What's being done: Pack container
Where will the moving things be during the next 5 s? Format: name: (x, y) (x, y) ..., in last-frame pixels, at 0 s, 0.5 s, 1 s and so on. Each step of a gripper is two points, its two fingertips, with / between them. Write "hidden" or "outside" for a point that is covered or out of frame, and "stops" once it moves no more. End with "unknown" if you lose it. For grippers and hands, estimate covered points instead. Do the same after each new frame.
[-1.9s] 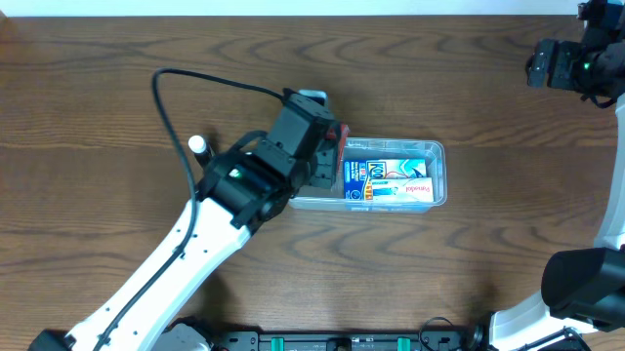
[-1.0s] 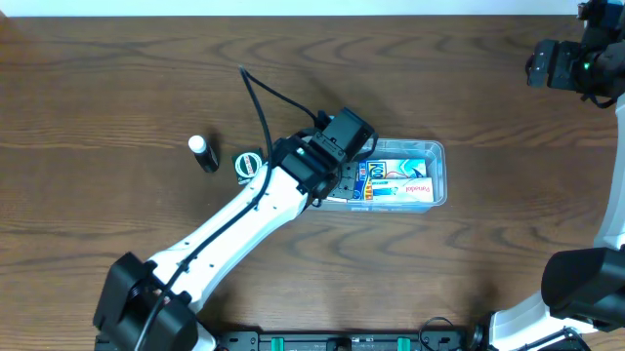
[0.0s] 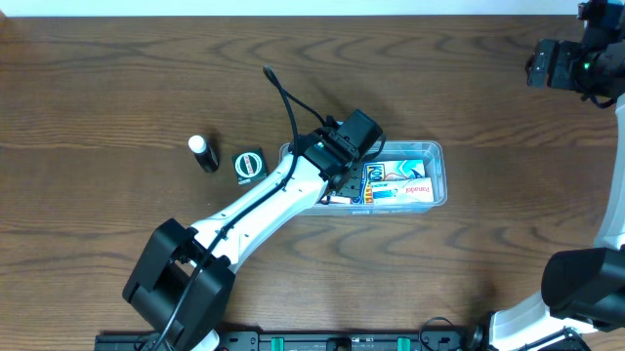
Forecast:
small red medicine box: (337, 186) (333, 186) (329, 186) (326, 187) stops
robot's left gripper: (324, 177)/(347, 181) (319, 176)/(341, 177) (315, 176)/(336, 176) (307, 175)/(340, 174) (309, 172)/(342, 173) (257, 153)/(304, 152) (222, 162)/(265, 152) (225, 172)/(267, 159) (230, 174)/(274, 161) (215, 173)/(260, 158) (199, 153)/(247, 134)

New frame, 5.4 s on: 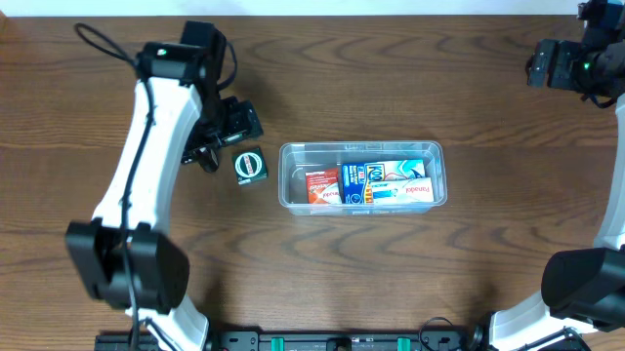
robot's left gripper: (204, 155)/(251, 138) (215, 162)/(260, 148) (229, 163)/(272, 153) (229, 172)/(271, 162) (230, 170)/(272, 159) (231, 173)/(272, 163) (232, 172)/(273, 162) (235, 176)/(274, 167) (242, 173)/(268, 167) (231, 178)/(257, 173) (230, 161)/(259, 157)

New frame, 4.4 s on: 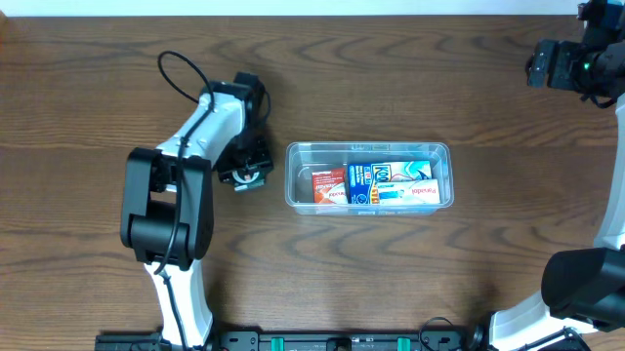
dark green box with white circle: (247, 173) (252, 158) (277, 153) (321, 160) (331, 171) (332, 173) (331, 178) stops
robot's left gripper: (233, 181)/(260, 175) (227, 162)/(256, 158) (259, 149)/(291, 149) (305, 161)/(337, 162) (313, 175)/(343, 177) (316, 177)/(345, 177) (317, 186)/(345, 185) (319, 186)/(347, 185) (317, 186)/(348, 184) (315, 186)/(350, 185) (311, 175)/(352, 178)

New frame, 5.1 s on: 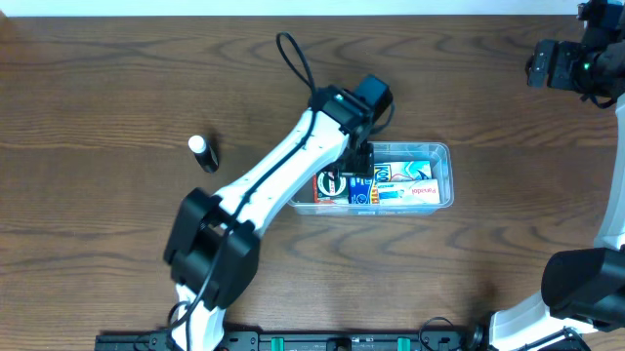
robot's left gripper: (314, 166)/(356, 170) (234, 124)/(289, 118) (175, 129)/(224, 114) (172, 143)/(216, 129) (174, 149)/(216, 138) (181, 155)/(215, 146) (191, 151)/(208, 146) (196, 153)/(207, 150) (194, 143)/(207, 140) (256, 152)/(270, 152) (285, 161)/(299, 162)

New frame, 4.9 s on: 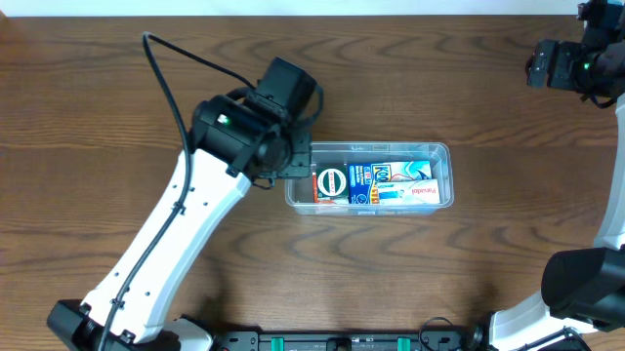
robot's left gripper: (280, 159)/(295, 159) (293, 169)/(307, 170) (296, 169)/(309, 170) (297, 175)/(310, 175) (299, 176)/(312, 176) (297, 175)/(315, 175) (286, 176)/(323, 176) (278, 164)/(319, 164) (211, 162)/(265, 153) (164, 184)/(226, 168) (126, 234)/(193, 216)

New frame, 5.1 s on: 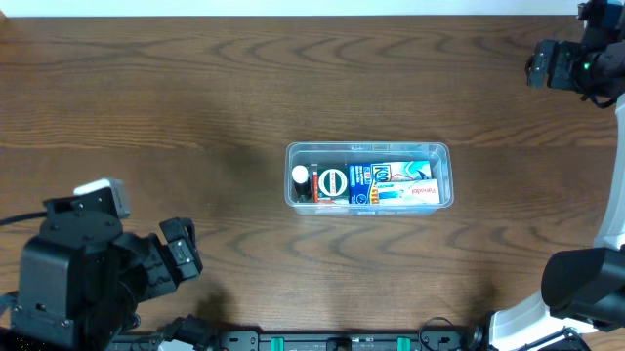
robot's left gripper: (124, 240)/(191, 222) (123, 219)/(178, 195) (132, 191)/(179, 172) (146, 190)/(189, 175) (143, 194)/(188, 180) (154, 205)/(198, 190) stops
robot's right gripper: (529, 68)/(585, 77) (529, 68)/(585, 77) (529, 68)/(585, 77) (529, 68)/(585, 77) (529, 68)/(585, 77) (529, 68)/(585, 77) (529, 68)/(585, 77) (529, 68)/(585, 77) (507, 63)/(564, 67) (434, 89)/(500, 65) (472, 133)/(541, 119)

